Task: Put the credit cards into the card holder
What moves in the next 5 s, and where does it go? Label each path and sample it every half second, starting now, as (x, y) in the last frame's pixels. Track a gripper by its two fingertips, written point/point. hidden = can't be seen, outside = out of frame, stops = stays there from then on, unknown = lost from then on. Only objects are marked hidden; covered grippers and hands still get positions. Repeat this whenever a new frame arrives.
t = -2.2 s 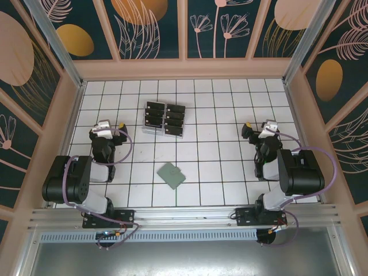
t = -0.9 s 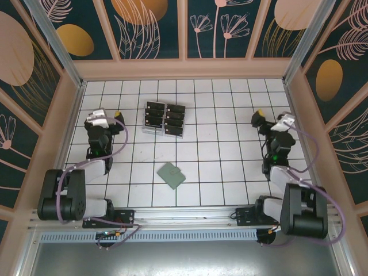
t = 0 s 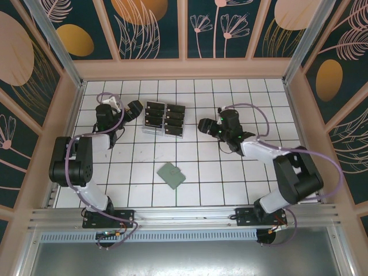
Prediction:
clear tiered stand with black cards: (164, 119) (164, 119) (178, 122) (186, 124) stops
green card holder wallet: (171, 175) (171, 175) (171, 175) (171, 175) (171, 175) (171, 175) (170, 176) (168, 176) (168, 172) (176, 160) (179, 149)
robot's left gripper: (130, 110)/(140, 103) (142, 112)/(151, 106) (157, 117)/(166, 111) (156, 113)/(167, 106) (141, 122)/(156, 114) (140, 135)/(155, 128) (142, 138)/(157, 132) (144, 139)/(158, 132) (145, 139)/(158, 132) (147, 141)/(160, 134) (152, 140)/(162, 133)
robot's right gripper: (201, 123)/(213, 127) (195, 128)/(208, 131) (200, 133)/(213, 136) (195, 145)/(208, 145) (178, 169)/(191, 165) (174, 175)/(182, 172) (174, 176)/(182, 174) (174, 176)/(179, 175) (175, 175)/(175, 175) (183, 160)/(183, 160) (186, 152)/(186, 152)

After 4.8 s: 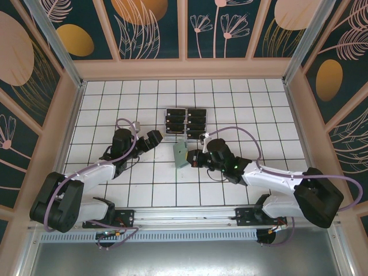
green card holder wallet: (181, 154) (175, 140) (169, 135) (167, 131) (165, 132) (164, 137) (164, 139) stops
robot's left gripper: (150, 141)/(161, 134) (156, 137)/(163, 128) (161, 128)/(163, 120) (161, 124)/(162, 119) (162, 122)/(162, 121) (160, 127)/(160, 127) (160, 129)/(160, 129) stops
robot's right gripper: (187, 155)/(187, 155) (182, 142)/(182, 142) (175, 136)/(175, 136) (174, 133)/(174, 133) (175, 133)/(176, 134) (171, 135)/(183, 134) (164, 136)/(177, 134) (167, 137)/(170, 137) (179, 139)/(179, 139) (185, 142)/(187, 142) (180, 144)/(189, 144)

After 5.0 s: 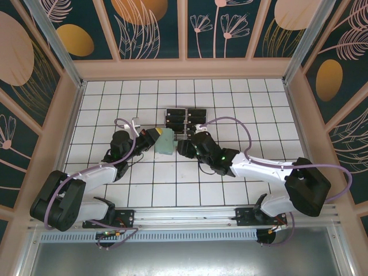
green card holder wallet: (164, 141) (164, 141) (164, 141) (171, 150) (176, 158) (175, 157) (175, 157) (175, 157) (175, 156) (177, 158) (178, 160)
robot's left gripper: (161, 131)/(161, 131) (161, 131)/(161, 131) (161, 130)/(161, 130) (160, 136)/(162, 134) (156, 149)/(163, 145) (163, 145)/(173, 143) (167, 146)/(179, 145) (168, 147)/(180, 147) (166, 148)/(179, 147) (162, 146)/(175, 146) (155, 149)/(169, 149)
robot's right gripper: (180, 144)/(189, 144) (184, 142)/(186, 143) (181, 141)/(184, 142) (184, 147)/(184, 147) (187, 157)/(187, 157) (185, 153)/(185, 153) (185, 152)/(185, 152) (185, 152)/(185, 152) (185, 151)/(185, 151) (188, 152)/(188, 152) (197, 159)/(197, 159)

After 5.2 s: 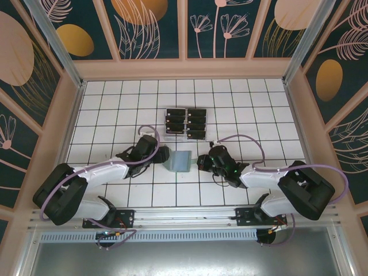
robot's left gripper: (152, 151)/(166, 151) (148, 156)/(161, 156) (148, 156)/(162, 156) (148, 156)/(161, 155) (148, 156)/(161, 155) (148, 155)/(161, 155) (147, 155)/(162, 155) (133, 150)/(148, 145) (135, 153)/(150, 148) (147, 152)/(163, 151) (147, 157)/(162, 156)
robot's right gripper: (199, 159)/(199, 159) (200, 156)/(205, 158) (190, 152)/(198, 154) (183, 158)/(191, 159) (183, 158)/(190, 160) (178, 158)/(184, 159) (170, 154)/(177, 155) (161, 155)/(168, 156) (161, 154)/(168, 155) (176, 153)/(184, 154) (180, 157)/(188, 158)

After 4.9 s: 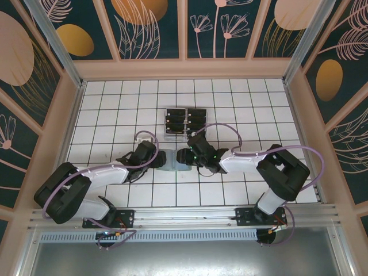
green card holder wallet: (173, 160) (173, 160) (173, 160) (173, 160) (173, 160) (173, 160) (172, 160) (169, 160) stops
robot's right gripper: (179, 156)/(187, 156) (180, 158)/(188, 159) (175, 158)/(182, 159) (174, 156)/(181, 157) (179, 154)/(186, 154) (179, 156)/(187, 157) (179, 156)/(187, 157) (174, 156)/(181, 157) (172, 157)/(180, 158) (185, 156)/(194, 158) (190, 158)/(191, 158)

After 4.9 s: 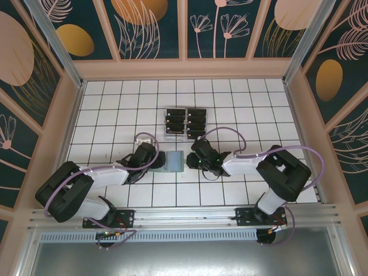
green card holder wallet: (166, 162) (177, 159) stops
robot's left gripper: (148, 156)/(162, 155) (149, 154)/(163, 154) (151, 154)/(165, 154) (153, 147)/(167, 148) (152, 153)/(167, 155) stops
robot's right gripper: (189, 160)/(192, 160) (199, 155)/(199, 155) (201, 155)/(207, 156) (192, 151)/(199, 152) (188, 158)/(195, 158) (187, 158)/(193, 159) (187, 158)/(194, 159) (188, 159)/(195, 160) (185, 158)/(194, 159) (180, 158)/(189, 159) (175, 156)/(183, 158)

